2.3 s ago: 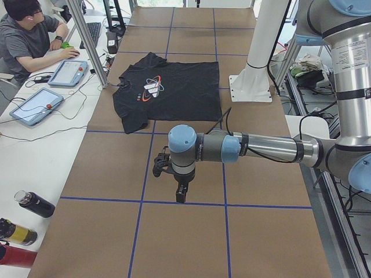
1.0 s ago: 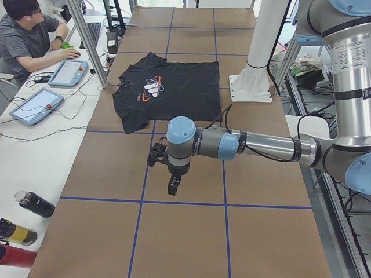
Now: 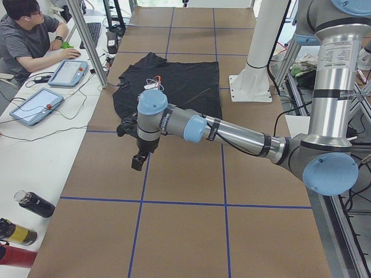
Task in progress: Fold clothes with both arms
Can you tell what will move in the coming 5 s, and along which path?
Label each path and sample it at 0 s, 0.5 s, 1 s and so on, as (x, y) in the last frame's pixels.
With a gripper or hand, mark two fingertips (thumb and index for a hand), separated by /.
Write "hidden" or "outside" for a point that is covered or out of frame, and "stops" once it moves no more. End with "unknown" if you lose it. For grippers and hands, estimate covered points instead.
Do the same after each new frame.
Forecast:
robot's left gripper: (137, 168)/(149, 152) (122, 152)/(133, 136) (125, 140)/(135, 126) (124, 137)/(134, 123) stops
robot's right gripper: (185, 7)/(183, 2) (177, 11)/(174, 7) (163, 22)/(161, 18) (155, 41)/(154, 36) (153, 50)/(153, 45) (151, 54)/(152, 50) (151, 55)/(152, 52) (150, 55)/(151, 53) (150, 54)/(150, 53) (148, 53)/(148, 53) (143, 55)/(143, 55)

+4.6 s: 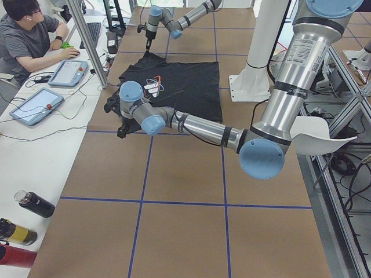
robot's left gripper: (124, 136)/(134, 122) (124, 136)/(134, 122) (124, 136)/(134, 122) (124, 136)/(134, 122) (119, 137)/(128, 123) (116, 140)/(121, 126) (122, 136)/(126, 124) (122, 137)/(126, 125) (123, 135)/(125, 127) (124, 134)/(126, 129) (125, 134)/(126, 130)
robot's right gripper: (147, 53)/(147, 53) (143, 58)/(143, 58) (145, 69)/(145, 69) (147, 73)/(147, 73) (147, 72)/(149, 68) (150, 54)/(151, 47) (153, 43)/(153, 37) stops

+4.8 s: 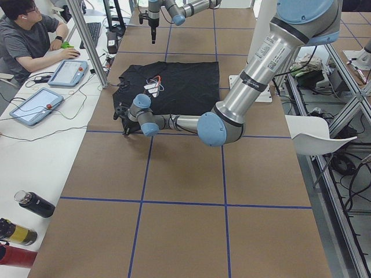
hand on the right: (72, 50)/(80, 53) (72, 50)/(80, 53) (72, 50)/(80, 53) (72, 49)/(79, 52) (67, 47)/(73, 50) (61, 44)/(67, 47) (59, 43)/(64, 46) (58, 42)/(61, 45) stops
robot's left gripper: (124, 135)/(126, 130) (126, 133)/(126, 131) (125, 129)/(125, 129) (126, 119)/(126, 118) (134, 102)/(134, 102) (134, 98)/(134, 98) (134, 99)/(134, 94) (144, 102)/(145, 90) (162, 107)/(164, 94) (184, 113)/(187, 100) (207, 120)/(208, 106)
robot's right gripper: (153, 43)/(153, 37) (153, 43)/(153, 37) (153, 43)/(153, 37) (153, 43)/(153, 37) (153, 44)/(153, 37) (154, 44)/(153, 38) (154, 45)/(154, 38) (156, 45)/(156, 39) (174, 46)/(174, 40) (197, 47)/(198, 41) (212, 52)/(212, 46)

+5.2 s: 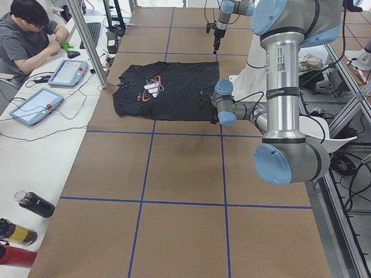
hand on the left: (51, 46)/(51, 50) (50, 47)/(51, 50) (48, 48)/(50, 50) (47, 48)/(50, 50) (44, 49)/(48, 52) (42, 51)/(46, 53) stops
robot's left gripper: (212, 122)/(212, 108) (217, 124)/(217, 113) (218, 123)/(218, 114) (219, 122)/(219, 116) (219, 120)/(219, 118) (219, 118)/(219, 118) (220, 117)/(220, 117) (220, 115)/(220, 114) stops
robot's right gripper: (214, 53)/(214, 47) (215, 54)/(215, 48) (215, 55)/(215, 48) (215, 55)/(215, 48) (215, 55)/(215, 48) (215, 56)/(215, 49) (214, 60)/(213, 53) (215, 62)/(215, 57) (216, 63)/(216, 59) (217, 63)/(216, 60) (216, 63)/(216, 62)

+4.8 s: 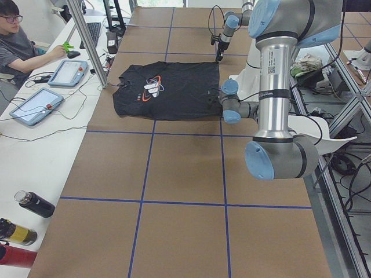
black printed T-shirt: (168, 92) (168, 92) (168, 92) (169, 91) (171, 90) (176, 89) (185, 88) (188, 88) (183, 89) (178, 89) (174, 90)
robot's left gripper: (220, 113)/(220, 113) (220, 113)/(220, 113) (220, 113)/(220, 113) (220, 113)/(220, 113) (224, 105)/(224, 104) (230, 87)/(230, 87) (235, 81)/(236, 81) (235, 82)/(235, 82) (207, 88)/(207, 87) (181, 86)/(181, 86) (164, 87)/(164, 87)
robot's right gripper: (216, 63)/(216, 61) (216, 63)/(216, 62) (216, 63)/(216, 62) (216, 63)/(216, 62) (215, 59)/(215, 59) (219, 46)/(219, 46) (236, 34)/(236, 34) (232, 35)/(232, 35) (208, 46)/(208, 46) (186, 44)/(186, 44) (174, 40)/(174, 40)

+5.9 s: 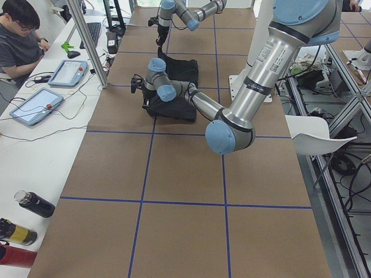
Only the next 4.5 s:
hand on the left: (41, 51)/(43, 54) (38, 38)/(38, 38) (34, 25)/(33, 22) (33, 22)/(31, 18) (32, 22)/(31, 18) (36, 33)/(37, 32) (39, 44)/(43, 46) (41, 48)/(46, 51) stops
robot's left gripper: (145, 107)/(145, 107) (146, 114)/(146, 114) (146, 115)/(147, 115) (145, 115)/(145, 115) (144, 117)/(145, 112) (151, 118)/(155, 106) (168, 119)/(172, 107) (186, 120)/(189, 107) (188, 123)/(191, 112) (189, 121)/(190, 115)

